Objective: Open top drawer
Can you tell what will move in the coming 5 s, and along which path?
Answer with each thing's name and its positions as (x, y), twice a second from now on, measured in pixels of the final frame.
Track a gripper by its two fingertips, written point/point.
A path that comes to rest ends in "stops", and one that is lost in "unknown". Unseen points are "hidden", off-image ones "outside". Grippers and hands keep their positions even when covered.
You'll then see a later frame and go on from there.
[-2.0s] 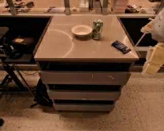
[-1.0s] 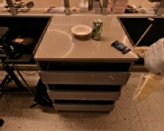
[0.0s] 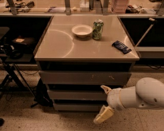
robot gripper: (101, 86)/(95, 122) (102, 86)/(93, 120) (111, 84)/(98, 117) (118, 77)/(103, 110) (116, 69)/(102, 102) (112, 62)/(100, 95) (106, 56)/(95, 90) (101, 62)/(91, 95) (98, 63)/(88, 92) (96, 62)/(85, 87) (96, 62)/(85, 86)

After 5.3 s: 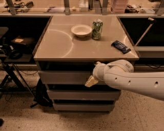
robot gripper: (96, 62)/(85, 85) (97, 62)/(86, 85) (101, 63)/(89, 87) (102, 64)/(89, 90) (102, 65)/(89, 90) (101, 66)/(90, 85) (100, 68)/(93, 81) (100, 68)/(93, 81) (100, 69)/(93, 81) (99, 70)/(93, 80) (98, 72)/(93, 81)

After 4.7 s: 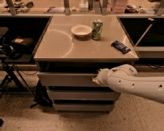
gray drawer: (84, 75) (84, 77) (84, 78) (84, 79) (84, 79) (84, 81) (84, 82) (84, 82) (85, 83) stops
robot gripper: (98, 70)/(93, 80) (98, 73)/(93, 82) (97, 75)/(93, 84) (97, 77)/(94, 85) (97, 79)/(94, 87) (98, 82)/(94, 89) (98, 83)/(95, 91) (99, 83)/(95, 91) (99, 84)/(96, 93) (100, 86)/(96, 94) (100, 87)/(97, 95)

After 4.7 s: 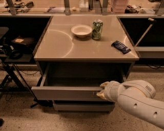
gray drawer: (84, 83) (84, 84) (85, 85) (84, 86) (84, 86) (84, 87) (85, 88) (85, 88) (85, 89) (85, 90) (85, 90)
robot gripper: (100, 86)/(97, 94) (101, 87)/(97, 96) (101, 88)/(97, 97) (101, 90)/(98, 98) (102, 90)/(98, 99) (102, 92)/(98, 100) (103, 93)/(99, 102) (103, 94)/(99, 103) (104, 95)/(99, 104) (104, 96)/(100, 106) (104, 97)/(100, 107)

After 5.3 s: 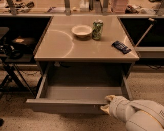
robot gripper: (105, 98)/(100, 107) (105, 99)/(101, 109) (105, 100)/(101, 110) (106, 101)/(101, 111) (106, 102)/(102, 112) (107, 102)/(102, 112) (107, 103)/(102, 112) (108, 105)/(106, 109) (114, 113)/(112, 117) (122, 123)/(120, 126) (127, 128)/(124, 130)

